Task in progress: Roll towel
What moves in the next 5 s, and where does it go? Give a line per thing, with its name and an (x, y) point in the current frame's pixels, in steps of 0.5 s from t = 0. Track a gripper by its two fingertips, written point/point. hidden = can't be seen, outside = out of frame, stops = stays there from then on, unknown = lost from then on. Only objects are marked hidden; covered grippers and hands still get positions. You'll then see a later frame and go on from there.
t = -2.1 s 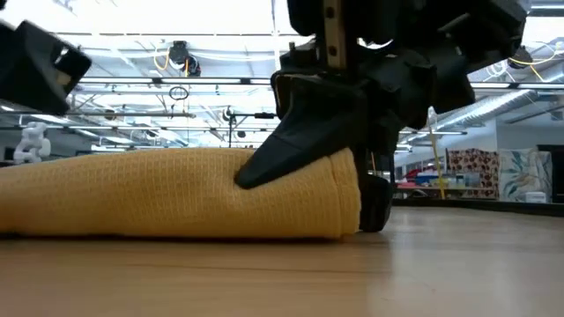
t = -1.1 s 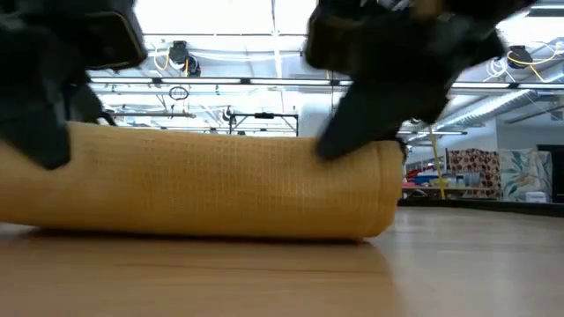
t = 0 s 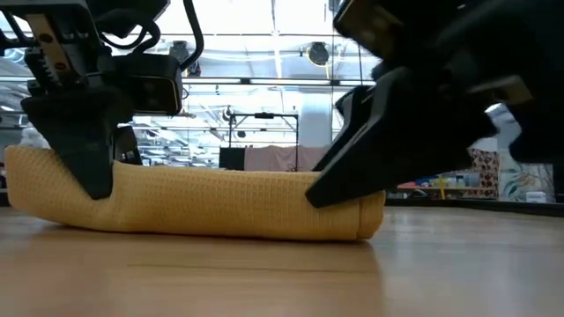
yellow waffle-weave towel: (196, 201) (182, 202) (167, 200) (160, 198) (153, 184) (143, 182) (134, 188) (126, 198) (124, 199) (127, 201) (133, 203)
robot's left gripper: (100, 194)/(99, 193) (86, 199)/(78, 192) (112, 116)/(76, 82) (111, 183)/(74, 196) (88, 200)/(85, 199) (73, 109)/(72, 107) (51, 164)/(50, 162) (41, 186)/(40, 185) (80, 187)/(76, 177) (20, 163)/outside (48, 81)/outside
robot's right gripper: (307, 195)/(301, 190) (289, 203)/(289, 203) (267, 184)/(267, 184) (264, 186)/(264, 187) (254, 162)/(254, 168) (304, 66)/(276, 72) (204, 182)/(210, 153) (197, 201)/(209, 175) (213, 240)/(227, 216) (219, 245)/(232, 230) (225, 244)/(231, 235)

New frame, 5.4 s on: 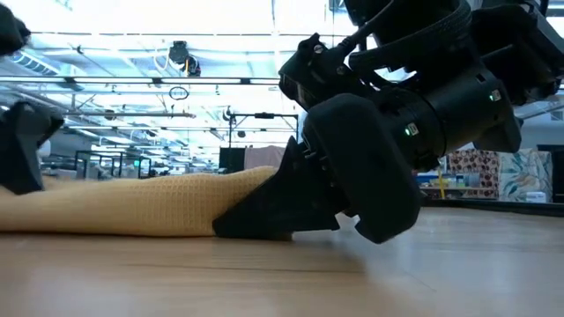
yellow waffle-weave towel: (137, 205) (139, 203) (119, 182) (104, 193) (103, 199) (106, 203) (113, 203) (114, 190) (111, 187) (107, 166) (99, 178)
robot's left gripper: (27, 190)/outside (13, 221)/outside outside outside outside outside (77, 106)/(3, 61) outside outside outside outside
robot's right gripper: (226, 244)/(232, 237) (220, 232)/(229, 232) (241, 201)/(245, 187) (197, 150)/(210, 122) (102, 224)/(135, 187) (154, 256)/(172, 244) (135, 241)/(140, 244) (135, 187)/(138, 192) (136, 180)/(141, 190) (184, 59)/(187, 93) (83, 92)/(125, 87)

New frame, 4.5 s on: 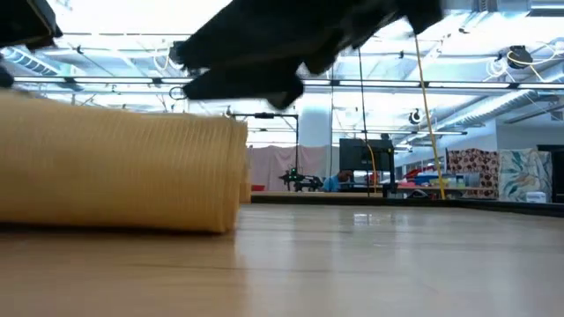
yellow waffle-weave towel: (107, 166) (99, 178) (90, 190) (89, 199) (91, 196) (95, 185) (99, 174) (94, 182) (90, 190) (87, 187) (86, 203)
robot's right gripper: (184, 59)/(187, 93) (83, 92)/(125, 87) (96, 190)/(127, 166) (107, 202)/(131, 179) (151, 264)/(155, 263) (148, 250)/(149, 252) (148, 219)/(150, 225) (138, 213)/(144, 224) (178, 119)/(187, 142) (104, 92)/(139, 103) (93, 211)/(136, 198)

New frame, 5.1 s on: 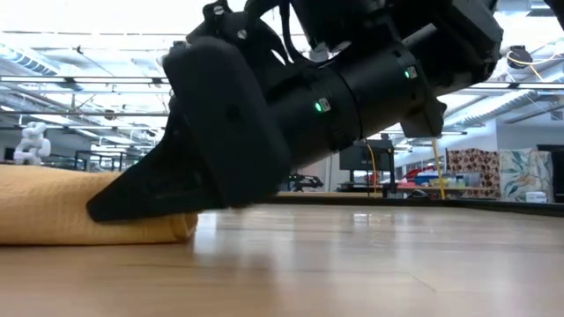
yellow waffle-weave towel: (86, 207) (86, 199) (86, 183) (86, 180) (95, 181) (133, 184) (176, 178) (196, 182) (194, 187) (187, 193) (187, 194)
robot's left gripper: outside outside outside outside outside outside (87, 151)/(82, 145) (113, 167)/(111, 162) (125, 171)/(123, 165) (108, 129)/(84, 90) (174, 114)/(165, 102)
robot's right gripper: (107, 223)/(145, 215) (129, 233)/(132, 233) (124, 216)/(129, 223) (133, 213)/(137, 221) (133, 210)/(139, 221) (239, 128)/(248, 158) outside/(172, 5) (206, 107)/(206, 107) (229, 179)/(229, 179) (231, 215)/(231, 215) (231, 213)/(231, 213)

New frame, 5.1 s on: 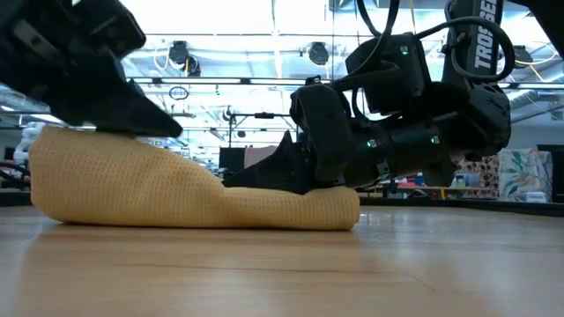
robot's left gripper: (176, 127)/(171, 122) (171, 202)/(171, 202) (170, 116)/(169, 114) (155, 170)/(154, 169) (169, 17)/(168, 16) (163, 54)/(162, 53) (177, 86)/(176, 85) (169, 98)/(169, 97) (165, 95)/(165, 95) (158, 104)/(158, 104) (153, 68)/(153, 68)
robot's right gripper: (231, 212)/(231, 212) (231, 213)/(231, 213) (225, 149)/(225, 149) (230, 173)/(230, 173) (266, 78)/(266, 78) (399, 83)/(399, 83) (447, 96)/(447, 96) (459, 104)/(459, 104) (459, 93)/(459, 93) (462, 101)/(462, 101) (475, 91)/(475, 91)

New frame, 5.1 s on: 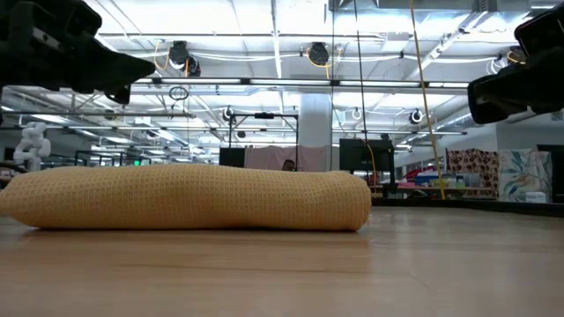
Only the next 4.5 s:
robot's left gripper: (152, 66)/(152, 66) (139, 63)/(139, 63) (135, 67)/(135, 67) (139, 74)/(139, 74) stops
robot's right gripper: (477, 89)/(477, 89) (488, 54)/(488, 54) (465, 69)/(465, 69) stops

